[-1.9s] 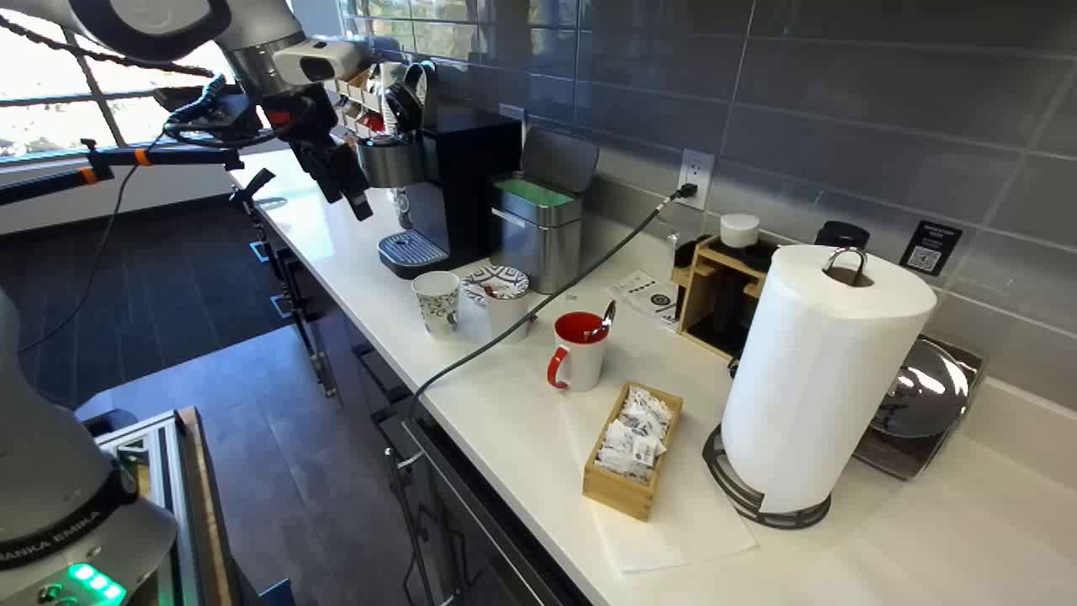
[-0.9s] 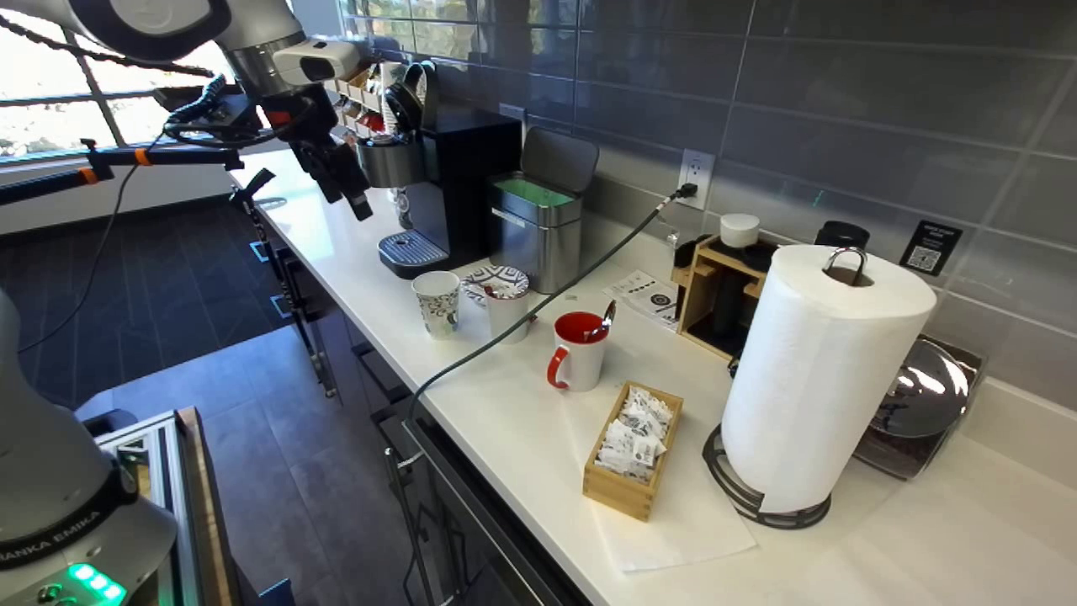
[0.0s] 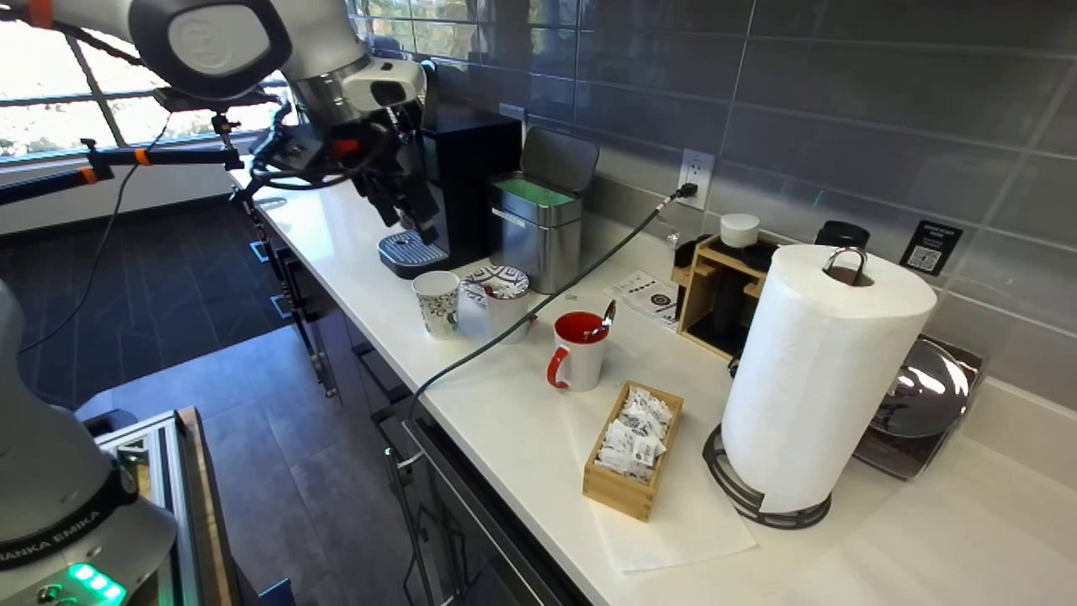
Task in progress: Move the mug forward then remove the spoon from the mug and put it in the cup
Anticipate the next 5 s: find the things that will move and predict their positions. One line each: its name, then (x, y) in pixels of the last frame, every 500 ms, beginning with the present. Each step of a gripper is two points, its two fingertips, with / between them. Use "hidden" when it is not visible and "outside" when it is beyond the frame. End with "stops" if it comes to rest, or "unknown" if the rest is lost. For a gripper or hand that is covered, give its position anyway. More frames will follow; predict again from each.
gripper: (433, 242)/(396, 227) (527, 281)/(481, 277) (536, 293)/(491, 287) (542, 364)/(493, 349) (567, 361)/(518, 344) (566, 352)/(518, 335) (580, 352)/(535, 335) (596, 359)/(555, 335) (590, 353)/(552, 325) (590, 357)/(560, 324) (590, 371)/(567, 335)

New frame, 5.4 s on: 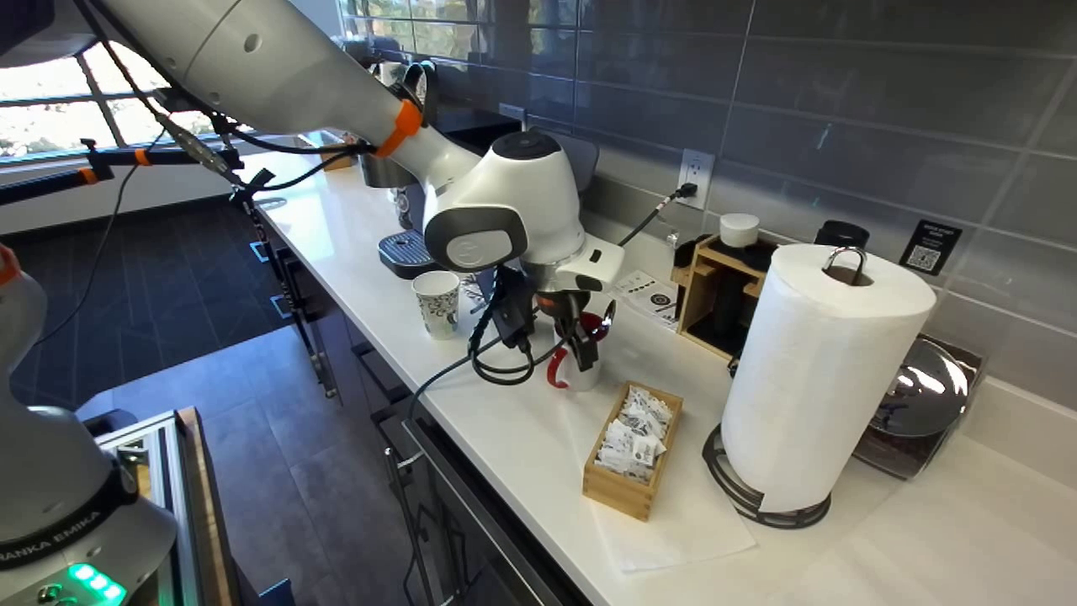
white mug with red handle: (577, 352) (563, 346) (567, 338) (579, 326) (594, 315) (604, 312) (615, 311) (625, 311) (637, 315) (643, 318) (646, 322)
gripper: (585, 368)/(569, 341) (575, 349)/(571, 344) (577, 341)/(575, 338) (607, 307)/(604, 304) (619, 306)/(615, 304) (624, 309)/(620, 307) (642, 301)/(638, 299) (647, 306)/(644, 304) (660, 312)/(656, 310) (666, 318)/(662, 315) (670, 323)/(666, 321)

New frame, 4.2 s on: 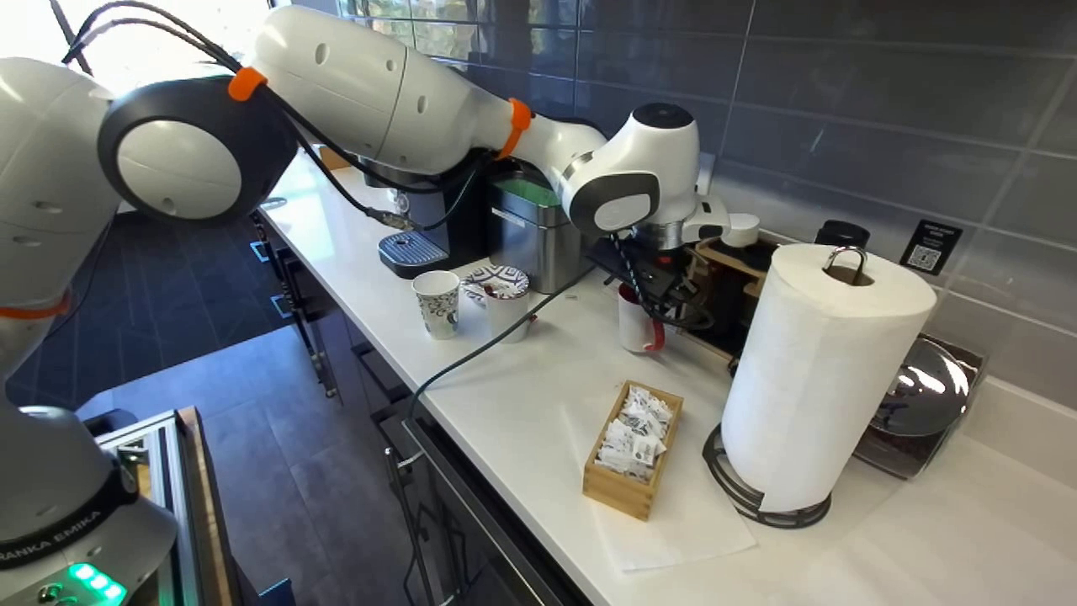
thin pale stirring spoon: hidden hidden hidden hidden hidden hidden hidden hidden (660, 308) (657, 295) (633, 278)
gripper: (663, 313)/(660, 311) (667, 320)/(664, 318) (673, 323)/(666, 319) (693, 318)/(663, 300) (702, 313)/(662, 289) (691, 316)/(660, 291) (684, 311)/(668, 295) (681, 307)/(680, 306) (686, 292)/(685, 291) (677, 274)/(676, 273) (649, 250)/(648, 248)

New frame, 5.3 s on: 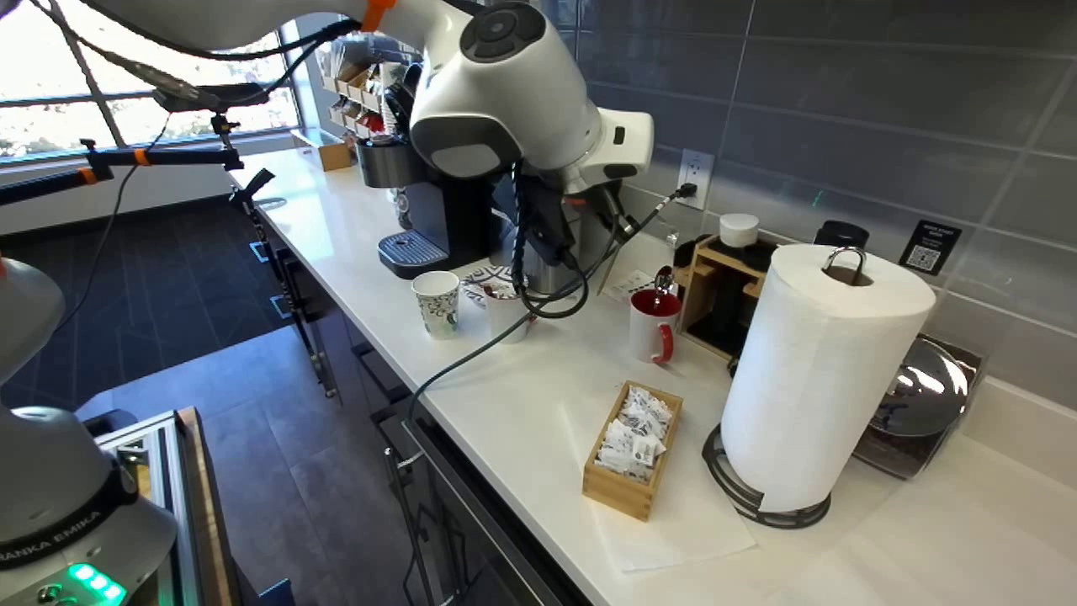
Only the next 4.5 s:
thin pale stirring spoon: (611, 264) (560, 255) (517, 253) (477, 253) (438, 253) (439, 263) (449, 274) (445, 293) stops
gripper: (623, 240)/(622, 239) (565, 236)/(563, 235) (485, 215)/(483, 215) (444, 204)/(442, 203) (434, 209)/(432, 209) (443, 223)/(442, 223) (455, 234)/(453, 234) (455, 255)/(454, 255) (453, 265)/(448, 263) (463, 268)/(433, 259)

